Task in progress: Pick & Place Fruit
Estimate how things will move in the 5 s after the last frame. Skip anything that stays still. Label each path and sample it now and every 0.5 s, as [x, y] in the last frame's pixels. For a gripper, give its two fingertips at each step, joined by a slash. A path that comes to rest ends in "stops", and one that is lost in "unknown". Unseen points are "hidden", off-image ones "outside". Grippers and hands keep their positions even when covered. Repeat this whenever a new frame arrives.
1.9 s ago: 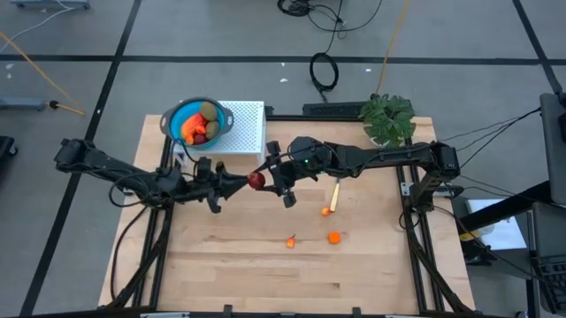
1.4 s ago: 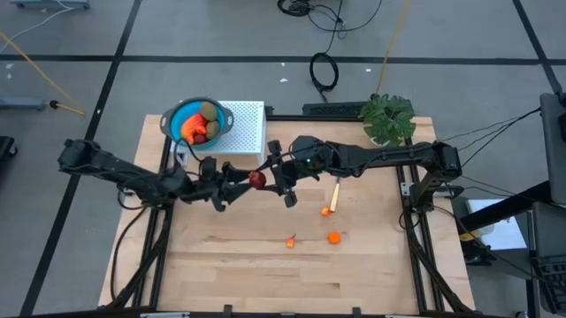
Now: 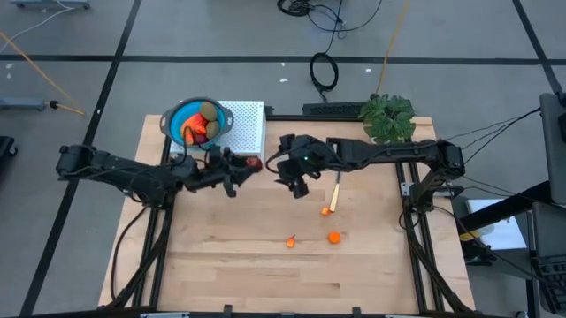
dark red fruit: [254, 164] [224, 130] [207, 114] [199, 110] [194, 111] [193, 110] [192, 110] hidden hidden hidden [192, 109]
robot's left gripper: [258, 158]/[259, 166] [226, 123]/[232, 129] [209, 108]/[217, 112] [198, 105]/[208, 108] [190, 109]/[200, 112] [189, 110]/[198, 116] [191, 111]/[200, 118] [184, 103]/[199, 113] [198, 114]/[210, 120] [223, 137]/[225, 139] [238, 165]/[238, 166]
robot's right gripper: [275, 180]/[271, 160] [286, 173]/[284, 162] [295, 165]/[294, 164] [310, 153]/[310, 153] [328, 154]/[328, 154] [344, 151]/[344, 151] [344, 148]/[344, 148] [344, 148]/[344, 148] [344, 148]/[344, 148] [342, 165]/[342, 165] [336, 194]/[336, 194]

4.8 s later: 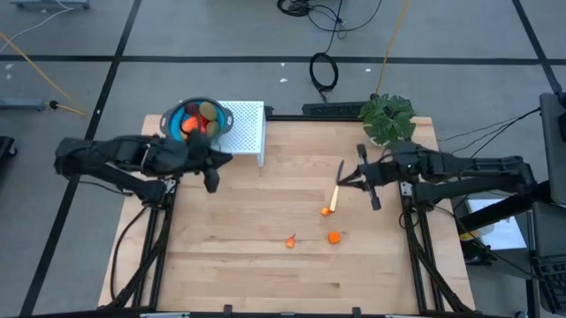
small orange carrot tip: [325, 211] [325, 211] [325, 211] hidden hidden hidden hidden [309, 192] [306, 181] [307, 188] [313, 202]
robot's left gripper: [233, 155]/[234, 155] [233, 171]/[233, 171] [224, 176]/[224, 176] [213, 178]/[213, 178] [205, 175]/[205, 176] [203, 175]/[203, 176] [203, 175]/[203, 175] [211, 172]/[211, 176] [234, 172]/[233, 185] [260, 172]/[262, 190] [290, 185]/[291, 204]
robot's right gripper: [338, 183]/[338, 183] [331, 203]/[331, 203] [328, 216]/[327, 213] [329, 220]/[327, 212] [327, 217]/[325, 204] [325, 216]/[323, 206] [325, 216]/[324, 209] [311, 203]/[311, 197] [302, 182]/[302, 176] [303, 193]/[302, 186] [312, 206]/[309, 202]

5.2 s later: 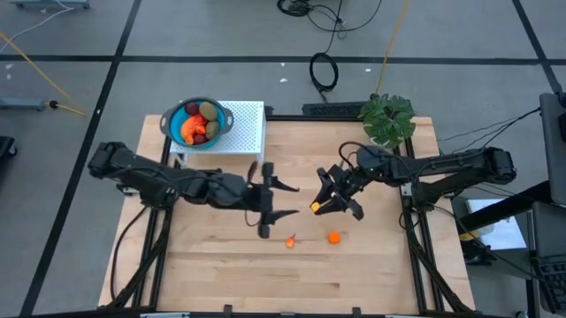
small orange carrot tip: [315, 207] [314, 214] [313, 216] [313, 217] [313, 217] [312, 217] [312, 217] [313, 218] [313, 218] [310, 217] [308, 216]
robot's left gripper: [299, 191]/[298, 210] [313, 208]/[309, 226] [317, 212]/[313, 230] [319, 213]/[315, 231] [319, 213]/[315, 231] [319, 214]/[315, 230] [318, 219]/[316, 226] [316, 220]/[312, 231] stops
robot's right gripper: [315, 212]/[311, 207] [315, 219]/[311, 215] [313, 221]/[309, 218] stops

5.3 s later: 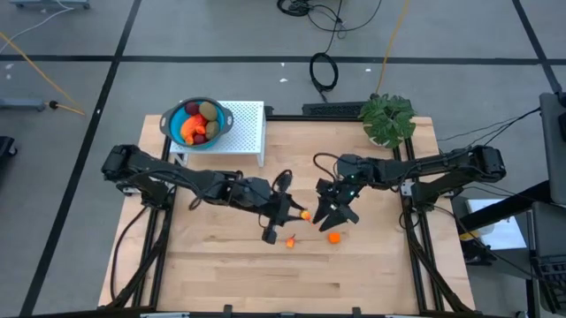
small orange carrot tip: [306, 216] [279, 172] hidden [185, 123] [181, 128] [181, 130] [182, 133] hidden [182, 135] stops
robot's left gripper: [307, 213]/[306, 218] [271, 160]/[273, 165] [221, 120]/[225, 123] [184, 123]/[189, 124] [184, 130]/[188, 130] [182, 130]/[186, 129] [182, 131]/[191, 130] [203, 130]/[212, 132] [232, 157]/[234, 160] [249, 183]/[249, 183] [253, 195]/[253, 195]
robot's right gripper: [319, 230]/[313, 223] [320, 227]/[317, 222] [315, 218]/[315, 218] [312, 208]/[312, 208] [312, 207]/[312, 207] [312, 206]/[312, 206] [312, 206]/[312, 206] [316, 212]/[316, 212] [340, 224]/[340, 224] [345, 237]/[344, 236] [344, 244]/[337, 236]

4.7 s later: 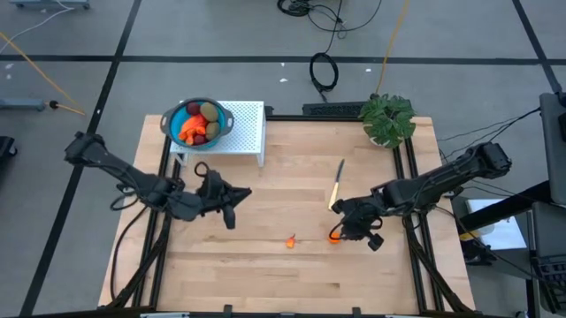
round orange carrot chunk: [333, 237] [333, 237] [333, 237] [332, 236] [323, 230] [305, 208] [289, 185] [279, 180] [277, 179] [275, 176] [264, 160]
robot's left gripper: [252, 190]/[252, 191] [253, 194]/[254, 194] [253, 193]/[254, 194] [253, 193]/[254, 194] [254, 191]/[254, 192] [258, 192]/[260, 200] [264, 176]/[269, 190] [267, 166]/[271, 176] [277, 172]/[281, 182] [280, 175]/[282, 181] [281, 178]/[281, 181]
robot's right gripper: [344, 239]/[341, 237] [343, 246]/[334, 234] [340, 247]/[330, 233] [335, 244]/[327, 232] [327, 240]/[323, 233] [302, 216]/[301, 207] [290, 186]/[292, 177] [277, 180]/[279, 171] [275, 181]/[277, 172] [276, 183]/[278, 174] [278, 186]/[280, 172]

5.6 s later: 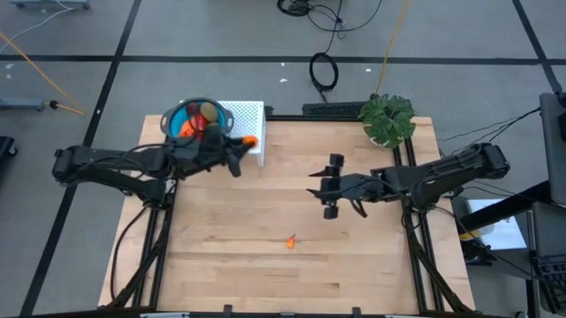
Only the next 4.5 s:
round orange carrot chunk: [249, 141] [231, 134] [213, 127] [209, 126] hidden [212, 134] stops
robot's left gripper: [253, 139]/[255, 143] [215, 119]/[220, 121] [211, 122]/[216, 123] [210, 125]/[214, 126] [206, 123]/[216, 126] [222, 124]/[229, 129] [234, 149]/[234, 149] [260, 199]/[260, 200] [276, 221]/[276, 221] [286, 226]/[286, 226]
robot's right gripper: [308, 188]/[309, 176] [326, 183]/[327, 179] [336, 181]/[336, 181] [348, 190]/[348, 190] [351, 189]/[351, 189] [345, 193]/[345, 193] [333, 191]/[333, 191] [326, 197]/[326, 197] [328, 198]/[328, 198] [344, 204]/[344, 204]

